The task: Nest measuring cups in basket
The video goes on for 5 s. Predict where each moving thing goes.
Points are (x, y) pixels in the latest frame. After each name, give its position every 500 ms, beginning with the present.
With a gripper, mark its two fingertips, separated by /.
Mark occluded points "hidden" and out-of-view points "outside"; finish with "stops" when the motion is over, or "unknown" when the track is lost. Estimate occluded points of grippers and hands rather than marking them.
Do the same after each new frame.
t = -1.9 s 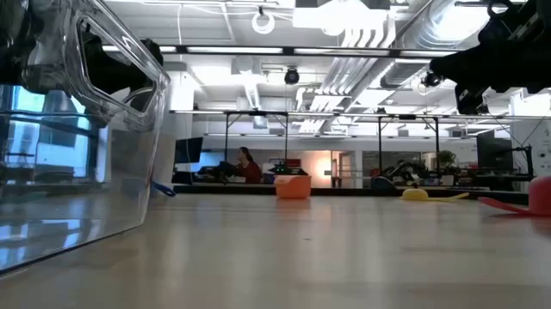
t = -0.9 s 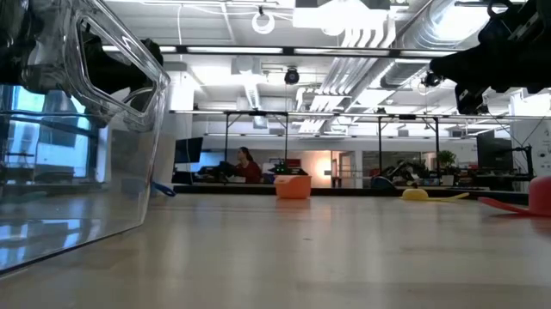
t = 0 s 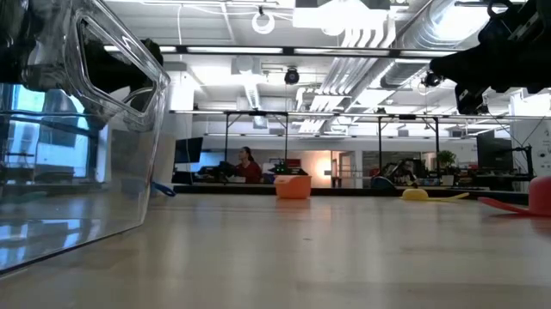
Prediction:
orange measuring cup: (293, 186) (293, 186) (293, 186) (293, 186) (293, 186) (293, 186) (276, 184) (252, 187) stops
robot's left gripper: (150, 77)/(150, 77) (189, 31)/(189, 30) (263, 97)/(270, 84) (299, 142)/(307, 137) (290, 168)/(291, 168) (282, 175)/(282, 175) (272, 186)/(272, 186) (257, 184)/(257, 184) (261, 130)/(261, 130) (259, 22)/(259, 22) (239, 2)/(239, 2)
robot's right gripper: (431, 66)/(431, 66) (431, 66)/(431, 66) (431, 68)/(431, 68) (431, 70)/(431, 70) (431, 75)/(431, 75) (431, 75)/(431, 75) (431, 75)/(431, 75) (431, 75)/(431, 75) (431, 75)/(431, 75) (431, 65)/(430, 66) (429, 27)/(429, 27)

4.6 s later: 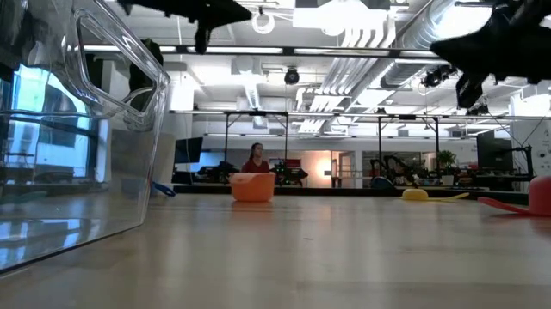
purple measuring cup: hidden hidden hidden hidden hidden hidden hidden (544, 192) (459, 191) (381, 189) (367, 189)
robot's left gripper: (251, 15)/(251, 15) (238, 3)/(238, 3) (238, 9)/(238, 9) stops
robot's right gripper: (430, 47)/(430, 48) (418, 3)/(418, 3) (418, 79)/(424, 90) (472, 165)/(500, 170) (469, 192)/(496, 188) (471, 113)/(483, 131) outside outside (415, 181)/(415, 181) (348, 177)/(348, 177) (348, 118)/(348, 118)

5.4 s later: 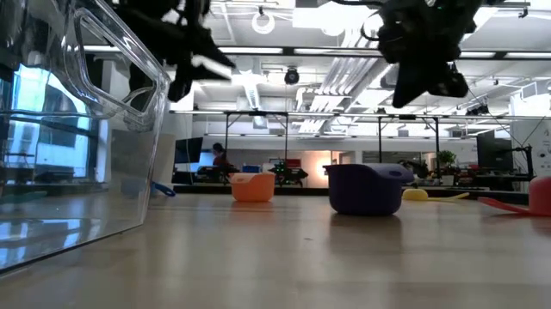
orange measuring cup: (252, 187) (256, 186) (260, 184) (264, 183) (271, 186) (275, 187) (275, 187) (296, 186) (335, 186) (347, 186) (347, 186)
robot's left gripper: (232, 83)/(236, 72) (223, 177)/(240, 161) (252, 194)/(267, 175) (271, 121)/(271, 120) (257, 108)/(257, 108) (250, 118)/(250, 118) (243, 141)/(243, 141) (233, 144)/(233, 144) (219, 105)/(219, 105) stops
robot's right gripper: (396, 107)/(396, 107) (401, 118)/(401, 118) (396, 118)/(396, 118) (395, 118)/(395, 118) (361, 105)/(364, 110) (318, 154)/(331, 174) (317, 178)/(323, 197) (320, 187)/(321, 190) (326, 158)/(327, 160) (335, 150)/(338, 153) (345, 174)/(350, 175)

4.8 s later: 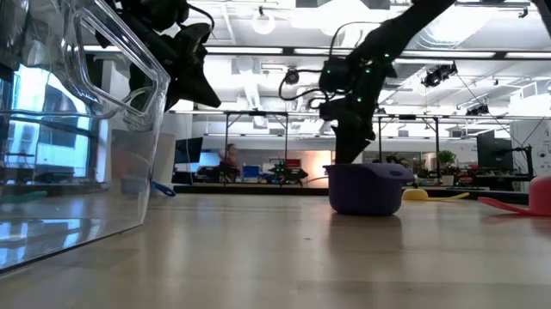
orange measuring cup: (347, 186) (347, 186) (350, 164) (352, 148) (354, 132) (357, 127) (356, 138) (346, 157) (344, 161) stops
purple measuring cup: (367, 189) (367, 189) (367, 189) (367, 189) (367, 189) (367, 189) (364, 189) (356, 190) stops
robot's right gripper: (337, 166)/(344, 168) (351, 188)/(355, 188) (349, 157)/(349, 157) (408, 47)/(408, 47) (390, 130)/(390, 130) (392, 126)/(390, 126) (397, 145)/(393, 145) (383, 142)/(371, 142) (386, 117)/(361, 115) (433, 113)/(431, 113) (366, 65)/(366, 65)

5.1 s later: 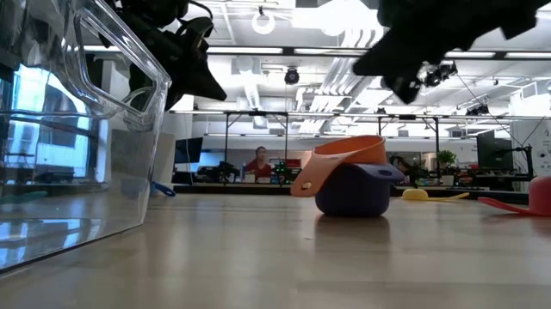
orange measuring cup: (344, 161) (344, 161) (345, 179) stops
robot's left gripper: (226, 99)/(226, 99) (225, 99)/(225, 99) (225, 99)/(225, 99) (232, 82)/(232, 82) (241, 132)/(241, 132) (248, 131)/(248, 131) (240, 129)/(240, 129) (260, 167)/(260, 167) (280, 176)/(280, 176) (295, 171)/(295, 171) (309, 174)/(309, 174)
robot's right gripper: (350, 70)/(350, 70) (336, 122)/(336, 122) (349, 148)/(349, 148) (361, 113)/(361, 113) (423, 125)/(423, 125) (432, 163)/(432, 163) (430, 153)/(430, 153) (410, 162)/(410, 162) (418, 200)/(418, 200) (388, 179)/(388, 179) (376, 173)/(376, 173)

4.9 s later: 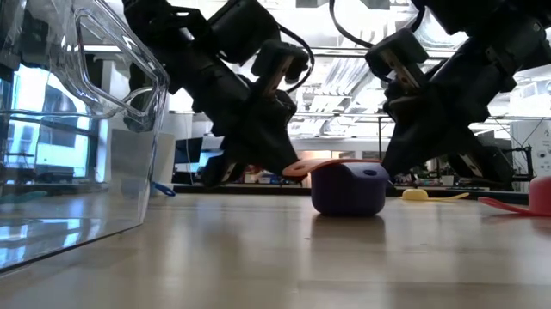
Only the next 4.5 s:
red measuring cup: (535, 198) (535, 198) (535, 198) (535, 198) (534, 198) (533, 197) (530, 197) (535, 197) (532, 193) (459, 170)
robot's left gripper: (302, 180)/(302, 180) (312, 175)/(312, 175) (314, 165)/(314, 165) (274, 142)/(274, 142) (262, 90)/(262, 90) stops
robot's right gripper: (380, 175)/(380, 175) (369, 166)/(369, 166) (359, 166)/(359, 166) (434, 150)/(434, 150) (457, 158)/(470, 164) (463, 202)/(493, 205) (469, 218)/(498, 214) (496, 204)/(503, 202) (503, 197)/(504, 196) (435, 131)/(435, 131)

